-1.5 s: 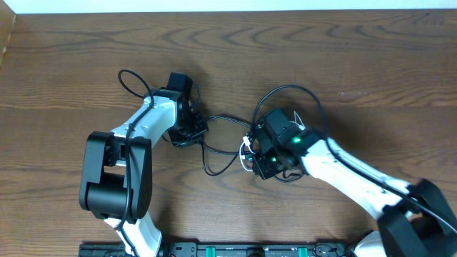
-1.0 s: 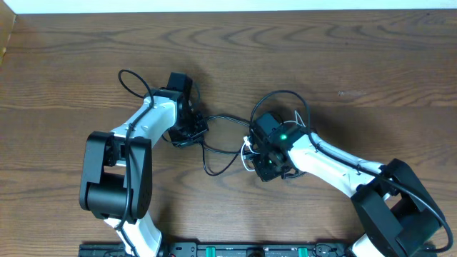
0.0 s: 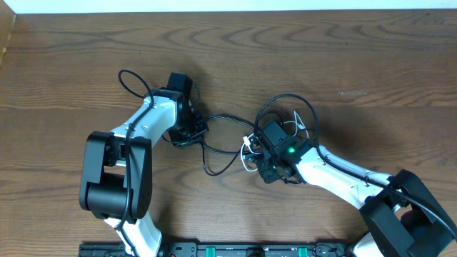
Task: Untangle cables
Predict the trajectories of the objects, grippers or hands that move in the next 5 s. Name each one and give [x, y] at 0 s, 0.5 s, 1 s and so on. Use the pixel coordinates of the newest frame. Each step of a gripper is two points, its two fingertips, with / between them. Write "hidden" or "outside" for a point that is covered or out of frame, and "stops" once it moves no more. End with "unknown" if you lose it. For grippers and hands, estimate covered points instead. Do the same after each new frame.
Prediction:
black cable: [246, 146] [252, 144] [257, 142] [268, 144] [272, 146] [270, 148] [270, 148] [270, 148] [270, 148] [268, 148] [250, 145]
white cable: [272, 142] [265, 143] [258, 145] [257, 147] [257, 149] [258, 150] [258, 150] [258, 150] [258, 150] [256, 149] [214, 136]
robot's left gripper: [201, 140]/[202, 139] [201, 140]/[202, 139] [201, 140]/[202, 139] [201, 140]/[203, 139] [202, 140]/[203, 139] [197, 142]/[207, 137] [186, 126]/[208, 117] [236, 135]/[259, 135] [258, 147]/[278, 151] [255, 146]/[256, 146] [211, 135]/[212, 135]
robot's right gripper: [266, 169]/[267, 169] [260, 142]/[260, 142] [322, 123]/[322, 123] [379, 126]/[379, 126] [382, 139]/[382, 139] [373, 150]/[373, 150] [372, 150]/[372, 150] [372, 150]/[372, 150] [372, 150]/[372, 150] [373, 150]/[373, 150] [375, 148]/[389, 157]

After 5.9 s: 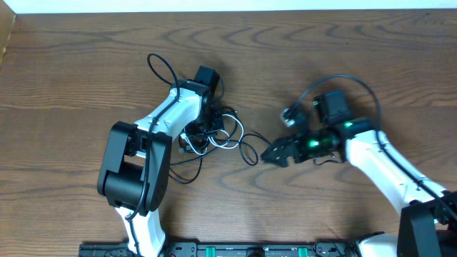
black cable: [237, 143] [237, 143] [237, 143] [237, 143] [237, 143] [239, 142] [246, 138] [253, 134] [244, 133] [239, 137] [241, 142]
white cable: [213, 136] [213, 136] [213, 136] [213, 136] [213, 136] [214, 135] [214, 134] [215, 134] [197, 131] [181, 138] [184, 142]
robot's left gripper: [211, 135]/[213, 135] [211, 135]/[213, 135] [211, 135]/[213, 135] [211, 135]/[213, 135] [211, 135]/[213, 135] [212, 135]/[213, 135] [214, 136]/[216, 136] [211, 136]/[213, 135] [189, 130]/[197, 126] [162, 141]/[170, 133] [164, 140]/[172, 132]
robot's right gripper: [264, 156]/[283, 151] [236, 164]/[254, 151] [241, 166]/[245, 163] [243, 164]/[243, 164] [243, 164]/[243, 164] [260, 149]/[260, 149] [337, 128]/[337, 128] [416, 108]/[416, 108] [442, 116]/[442, 116] [431, 133]/[431, 133] [399, 121]/[419, 144]

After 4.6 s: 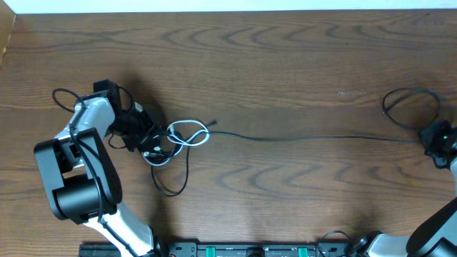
black cable: [239, 138] [241, 143] [248, 147] [254, 148] [259, 149] [262, 150] [266, 150] stops
white cable: [179, 140] [185, 142] [185, 142] [185, 142] [186, 143] [193, 144] [202, 140] [203, 136] stops
robot's left gripper: [159, 142]/[167, 134] [165, 140]/[173, 132] [165, 139]/[173, 131] [165, 140]/[173, 132] [165, 140]/[173, 132] [165, 139]/[173, 132] [170, 135]/[171, 134] [166, 135]/[167, 134] stops
robot's right gripper: [428, 135]/[430, 139] [398, 115]/[420, 137] [316, 106]/[334, 104] [235, 127]/[240, 119] [223, 138]/[225, 135] [237, 136]/[237, 136] [244, 131]/[244, 131] [301, 104]/[303, 103] [251, 136]/[257, 128] [249, 139]/[256, 129] [249, 140]/[256, 128]

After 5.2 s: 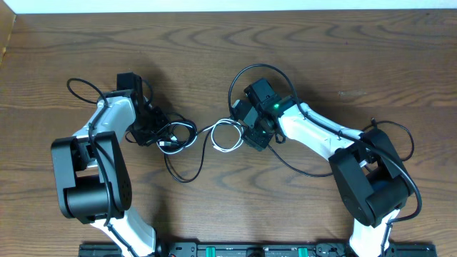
robot's left gripper: [166, 135]/[167, 134] [166, 135]/[167, 134] [166, 135]/[167, 134] [166, 134]/[167, 134] [166, 134]/[167, 133] [166, 134]/[167, 133] [166, 134]/[167, 133] [167, 134]/[167, 133] [167, 133]/[167, 133] [166, 127]/[167, 126] [166, 124]/[167, 124]
robot's right gripper: [247, 142]/[257, 127] [242, 149]/[258, 124] [242, 148]/[257, 124] [245, 141]/[253, 128] [246, 136]/[253, 124] [244, 137]/[249, 128] [249, 138]/[252, 132] [252, 136]/[252, 136] [255, 140]/[255, 140] [259, 142]/[259, 142] [262, 144]/[262, 144]

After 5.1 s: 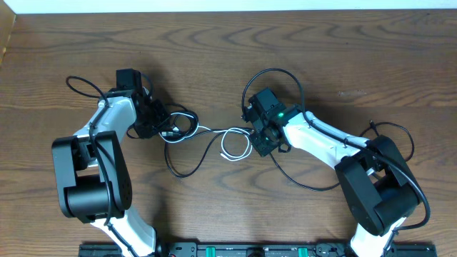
black cable: [267, 147] [275, 149] [277, 149] [276, 149] [269, 149] [262, 149] [258, 148] stops
white cable: [210, 136] [221, 136] [225, 136] [224, 135] [218, 135] [211, 134] [206, 134] [204, 133] [204, 133] [207, 136] [208, 137]
robot's left gripper: [166, 124]/[167, 124] [160, 111]/[161, 110] [193, 113]/[208, 109] [202, 123]/[217, 121] [213, 124]/[214, 123] [174, 123]/[175, 123] [171, 125]/[175, 122] [177, 114]/[191, 107] [210, 122]/[226, 120] [214, 127]/[228, 127] [211, 131]/[226, 133]
robot's right gripper: [262, 144]/[262, 144] [274, 139]/[274, 139] [275, 136]/[275, 136] [275, 138]/[275, 138] [275, 138]/[275, 138] [330, 102]/[330, 102] [309, 116]/[317, 115] [290, 123]/[303, 125] [252, 129]/[264, 142] [249, 132]/[257, 149] [257, 130]/[262, 145]

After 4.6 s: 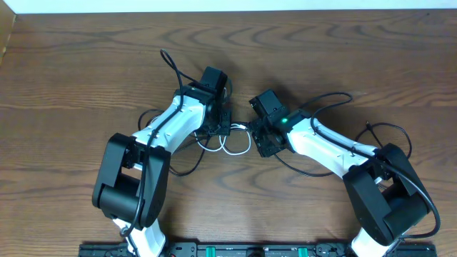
white cable: [208, 136] [208, 137] [208, 137] [205, 136] [198, 134] [195, 136] [195, 138] [194, 140] stops
robot's left gripper: [213, 128]/[228, 129] [211, 132]/[226, 133] [215, 134]/[231, 136] [213, 128]/[229, 131] [201, 126]/[203, 126] [195, 121]/[196, 121] [198, 131]/[199, 131] [191, 133]/[203, 131] [182, 120]/[199, 114] [158, 126]/[174, 114] [152, 130]/[178, 110]
robot's right gripper: [252, 131]/[259, 147] [256, 130]/[261, 144] [256, 135]/[256, 135] [256, 136]/[256, 136] [278, 142]/[278, 142] [331, 128]/[336, 133] [265, 118]/[281, 132] [227, 126]/[236, 132] [216, 125]/[229, 125] [204, 133]/[225, 129] [202, 131]/[225, 126]

